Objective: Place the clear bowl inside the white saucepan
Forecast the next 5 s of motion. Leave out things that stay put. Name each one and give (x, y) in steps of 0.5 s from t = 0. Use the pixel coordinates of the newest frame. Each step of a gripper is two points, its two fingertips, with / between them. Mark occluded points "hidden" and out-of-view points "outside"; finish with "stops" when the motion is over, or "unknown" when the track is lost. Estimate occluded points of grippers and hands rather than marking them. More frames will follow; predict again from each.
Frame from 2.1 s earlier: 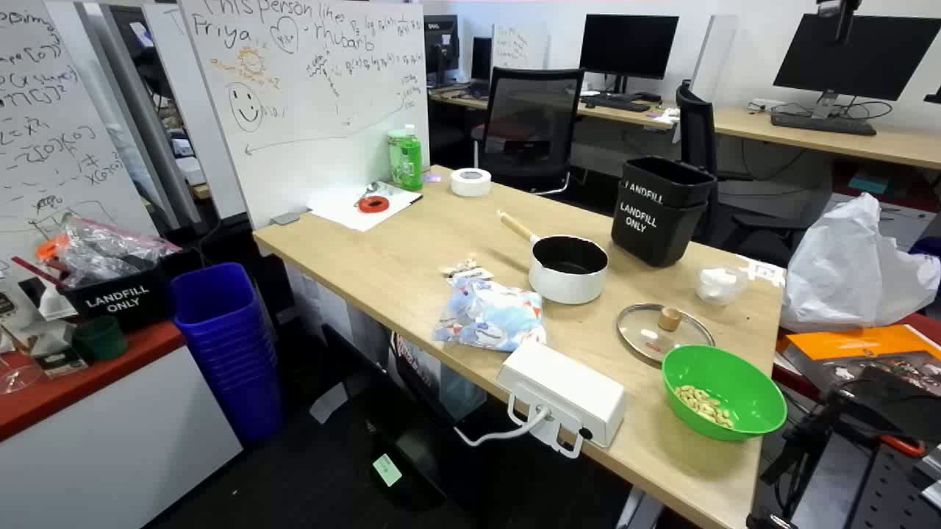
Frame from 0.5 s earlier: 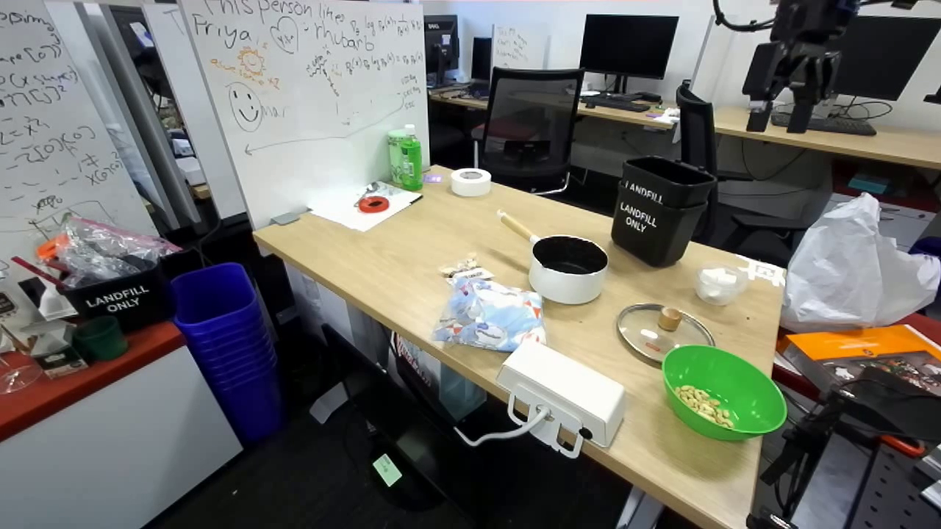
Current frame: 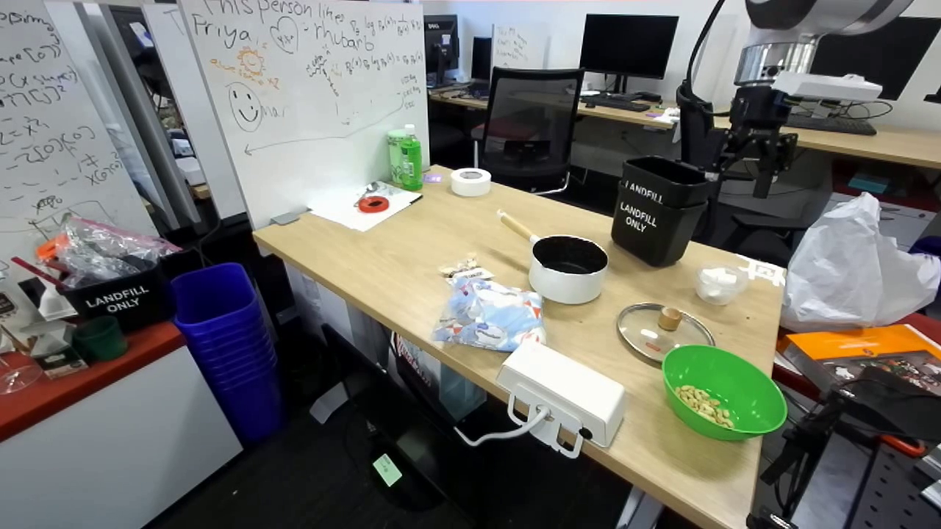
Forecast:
gripper: (757, 198)/(715, 197) (755, 197)/(712, 196) (754, 233)/(711, 234) (750, 257)/(706, 259) (750, 262)/(705, 265) (745, 275)/(703, 279) (730, 275)/(692, 279) (723, 274)/(686, 278) (721, 273)/(686, 277) (710, 267)/(675, 271) (719, 272)/(685, 275)

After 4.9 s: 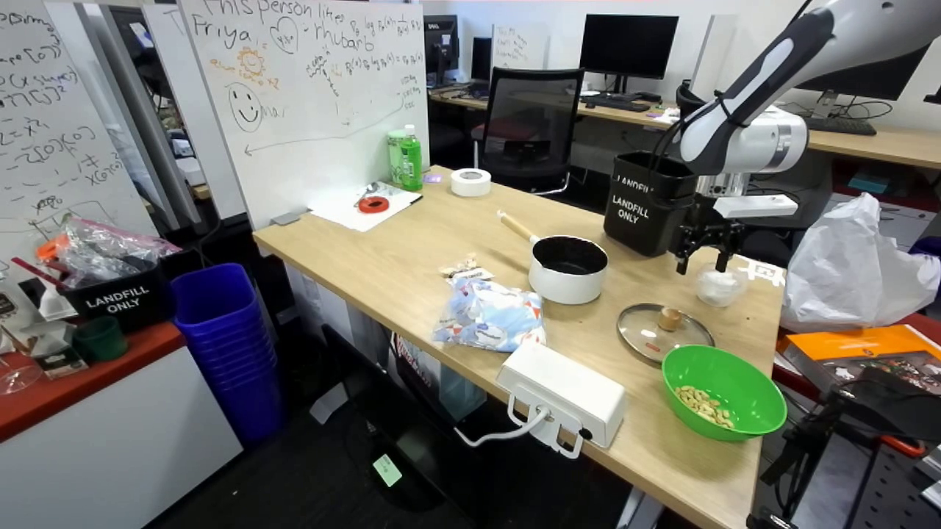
small clear bowl with white contents: (719, 288) (719, 292) (727, 287) (726, 280) (719, 272) (712, 263) (662, 237) (610, 222) (579, 225) (569, 233) (559, 241)
gripper: (718, 271)/(683, 274) (714, 277)/(696, 278) (705, 273)/(704, 273) (715, 280)/(714, 280) (718, 267)/(717, 268) (695, 258)/(694, 258) (645, 225)/(644, 225) (593, 208)/(592, 208) (563, 213)/(562, 213) (560, 214)/(559, 214) (550, 227)/(549, 227)

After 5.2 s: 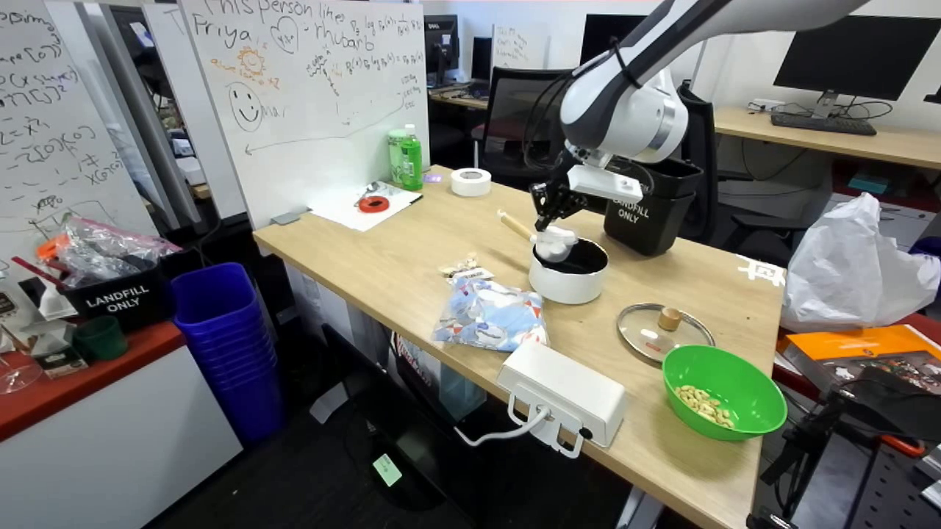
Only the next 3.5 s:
gripper: (540, 229)/(539, 229) (551, 219)/(550, 219) (558, 229)/(557, 229) (554, 240)/(554, 240) (560, 246)/(546, 246) (571, 237)/(538, 236) (588, 228)/(549, 226) (588, 230)/(550, 229)

